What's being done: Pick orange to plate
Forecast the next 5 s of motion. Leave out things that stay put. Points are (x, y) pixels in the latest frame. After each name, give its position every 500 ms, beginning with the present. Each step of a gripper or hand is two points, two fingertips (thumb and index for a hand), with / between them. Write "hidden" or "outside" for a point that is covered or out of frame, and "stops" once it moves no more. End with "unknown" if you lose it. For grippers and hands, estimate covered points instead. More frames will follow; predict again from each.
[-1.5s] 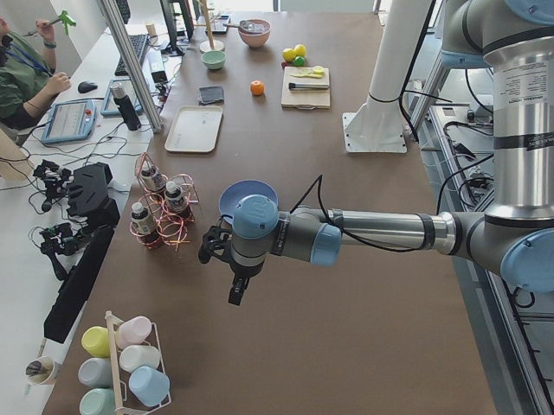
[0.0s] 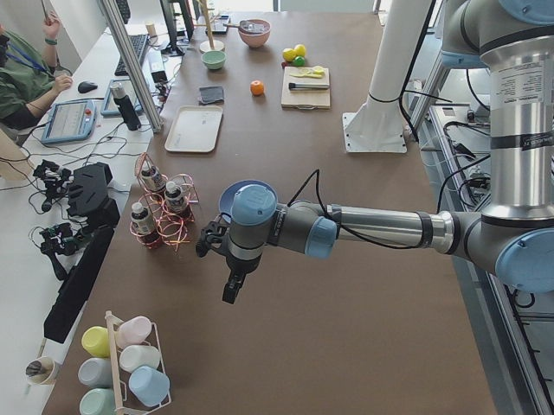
hand on the left: (48, 20)/(51, 11) (48, 21)/(52, 12) (49, 22)/(54, 13) (51, 23)/(56, 13) (53, 23)/(60, 14) (50, 20)/(55, 11) (43, 19)/(47, 11) (39, 20)/(40, 12) (39, 22)/(39, 15) (39, 24)/(39, 18) (40, 25)/(40, 20)
robot's left gripper: (232, 301)/(245, 272) (235, 303)/(248, 274) (235, 305)/(248, 276) (237, 306)/(249, 277) (237, 306)/(249, 277) (236, 305)/(248, 276) (236, 303)/(248, 274) (234, 295)/(247, 266) (222, 292)/(237, 264) (224, 275)/(239, 250) (234, 249)/(242, 224)
robot's right gripper: (281, 2)/outside (280, 1)/outside (279, 1)/outside (280, 2)/outside (279, 1)/outside (279, 1)/outside (279, 1)/outside (278, 1)/outside (276, 0)/outside (272, 3)/outside (267, 11)/(268, 4)

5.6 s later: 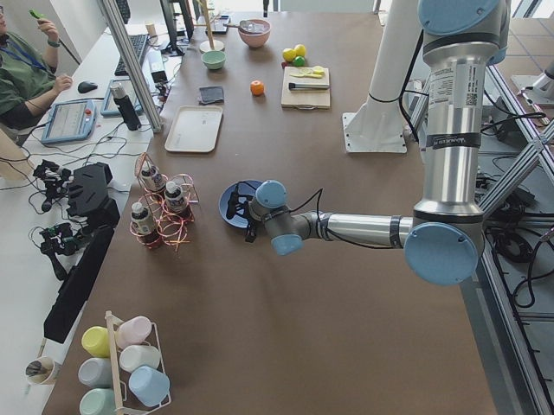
blue plate: (248, 204) (248, 204) (248, 204) (252, 202) (258, 190) (258, 169) (258, 147) (260, 129) (270, 125) stops
robot's left gripper: (246, 237)/(252, 214) (249, 240)/(253, 217) (255, 238)/(260, 217) (259, 234)/(262, 220) (254, 222)/(254, 221) (240, 195)/(241, 194) (249, 165)/(249, 165) (269, 145)/(269, 144) (277, 141)/(277, 140) (275, 145)/(274, 134) (274, 147)/(272, 129)
robot's right gripper: (265, 19)/(266, 13) (263, 25)/(264, 19) (263, 28)/(264, 23) (262, 28)/(264, 23) (261, 28)/(263, 23) (260, 30)/(261, 25) (254, 45)/(257, 39) (253, 58)/(256, 52) (255, 70)/(258, 63) (254, 83)/(256, 75) (255, 93)/(257, 84)

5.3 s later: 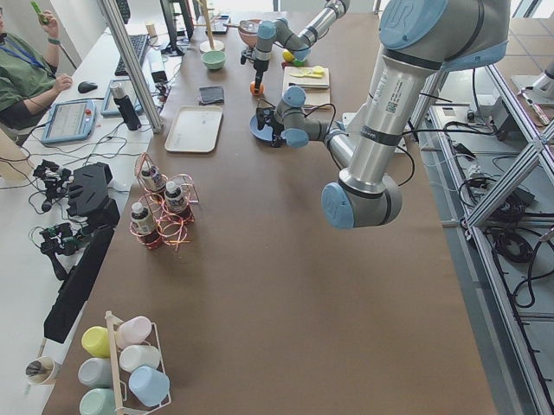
orange: (257, 87) (257, 87) (260, 93) (270, 108) (271, 115) (271, 120) stops
robot's left gripper: (272, 146)/(270, 128) (255, 159)/(258, 141) (243, 179)/(251, 161) (227, 192)/(235, 173) (218, 206)/(228, 184) (217, 211)/(228, 188) (218, 221)/(230, 197) (234, 260)/(249, 235) (226, 274)/(240, 249) (213, 284)/(232, 258) (234, 288)/(249, 259)
robot's right gripper: (255, 95)/(257, 87) (254, 93)/(256, 85) (261, 104)/(264, 96) (269, 119)/(271, 110) (270, 126)/(272, 117) (269, 128)/(273, 118) (263, 105)/(267, 97) (261, 63)/(263, 55) (262, 28)/(263, 20) (269, 5)/outside (276, 0)/outside

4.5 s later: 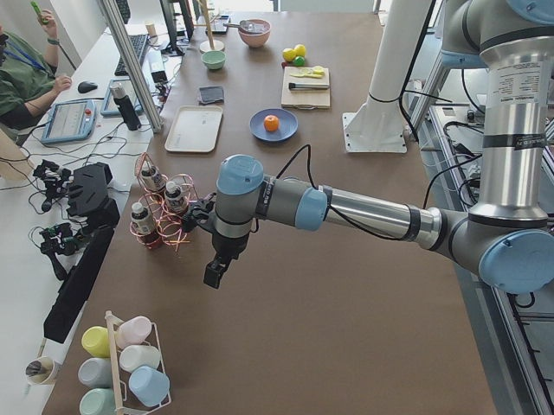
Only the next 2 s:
robot's left gripper: (213, 284)/(232, 258) (234, 288)/(249, 259) (244, 297)/(259, 268) stops

